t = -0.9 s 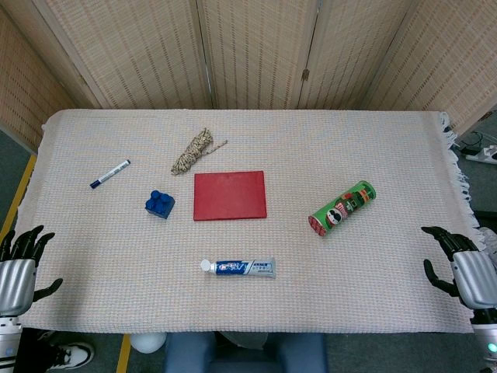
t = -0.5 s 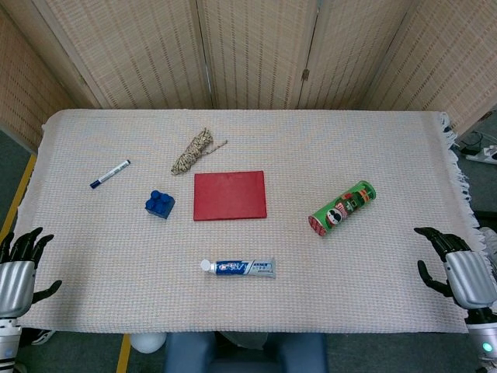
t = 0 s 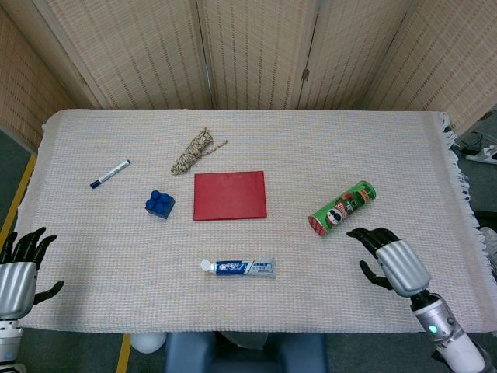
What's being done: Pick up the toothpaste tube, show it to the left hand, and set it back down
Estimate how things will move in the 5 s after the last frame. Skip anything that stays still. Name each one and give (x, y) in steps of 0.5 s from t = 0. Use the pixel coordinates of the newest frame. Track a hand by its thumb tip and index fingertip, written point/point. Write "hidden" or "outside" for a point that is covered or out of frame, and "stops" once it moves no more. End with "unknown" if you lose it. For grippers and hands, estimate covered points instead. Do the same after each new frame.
blue and white toothpaste tube: (239, 267) (239, 267) (239, 267) (235, 260) (234, 261) (234, 262) (236, 254) (241, 241) (238, 240) (232, 242) (230, 241)
left robot hand: (63, 282)/(57, 236) (61, 286)/(54, 239) (61, 288)/(54, 242) (57, 289)/(50, 242) (58, 289)/(51, 242) (57, 288)/(50, 242) (82, 274)/(84, 232) (128, 256)/(144, 230) (159, 255)/(183, 236) (169, 257)/(192, 243) (169, 257)/(191, 243)
right robot hand: (361, 262)/(346, 233) (291, 276)/(269, 242) (252, 280)/(227, 247) (246, 265)/(223, 232) (241, 274)/(222, 251) (239, 269)/(227, 254) (240, 261)/(230, 247) (247, 248)/(236, 235) (244, 247)/(233, 234) (239, 248)/(229, 235) (235, 247)/(226, 235)

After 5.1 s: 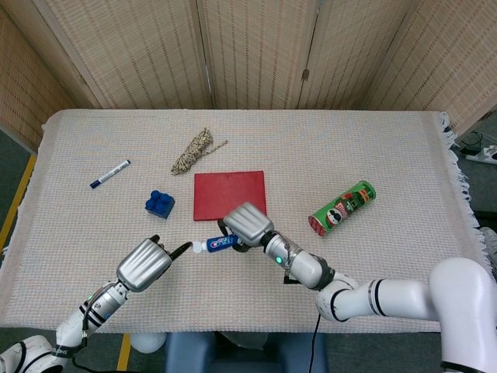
blue and white toothpaste tube: (229, 241) (227, 240) (224, 238) (220, 243) (211, 254) (193, 256) (186, 253) (184, 253) (189, 254) (205, 254) (220, 256)
left robot hand: (169, 257)/(191, 243) (167, 259)/(188, 244) (167, 259)/(187, 241) (146, 248)/(162, 212) (125, 242)/(135, 184) (146, 246)/(159, 185) (164, 252)/(179, 185) (168, 252)/(181, 182) (162, 248)/(171, 182) (144, 239)/(145, 182) (121, 231)/(112, 181)
right robot hand: (235, 247)/(225, 235) (232, 246)/(224, 234) (227, 245)/(221, 232) (224, 249)/(219, 236) (214, 261)/(210, 246) (197, 264)/(194, 248) (189, 260)/(187, 245) (183, 260)/(182, 245) (188, 261)/(187, 246) (207, 259)/(202, 245) (238, 248)/(224, 230)

